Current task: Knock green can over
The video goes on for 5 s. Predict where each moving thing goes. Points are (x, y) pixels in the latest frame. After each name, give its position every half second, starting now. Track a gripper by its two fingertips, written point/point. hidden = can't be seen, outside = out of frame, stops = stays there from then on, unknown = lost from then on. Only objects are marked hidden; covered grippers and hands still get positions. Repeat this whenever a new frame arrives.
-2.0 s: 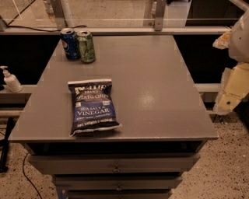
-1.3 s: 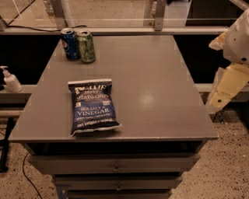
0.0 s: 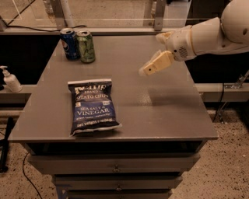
green can: (86, 47) (86, 47) (86, 47) (86, 47) (86, 47) (86, 47) (86, 47) (88, 47) (93, 48) (106, 45) (119, 40)
robot gripper: (140, 73)/(156, 37) (129, 69)/(146, 39) (119, 70)/(139, 39) (103, 69)/(126, 38) (86, 62)/(112, 35) (79, 59)/(105, 36) (72, 55)/(96, 37) (77, 50)/(90, 39) (84, 50)/(95, 39) (98, 49)/(108, 36) (111, 46)/(121, 31)

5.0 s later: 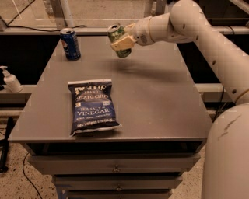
green can: (119, 40) (128, 41) (134, 46) (136, 54) (136, 59) (133, 63) (128, 65) stops
robot gripper: (111, 46)/(121, 31) (121, 48)/(128, 32) (129, 55)/(132, 38) (134, 64)/(134, 46) (135, 70)/(133, 52) (136, 75)/(130, 51) (141, 83)/(123, 43) (141, 85)/(122, 44) (140, 86)/(119, 47) (141, 85)/(121, 45) (142, 82)/(128, 40)

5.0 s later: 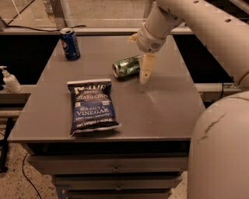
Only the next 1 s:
robot gripper: (142, 82)/(128, 40) (146, 77)/(145, 34) (153, 72)/(164, 30)

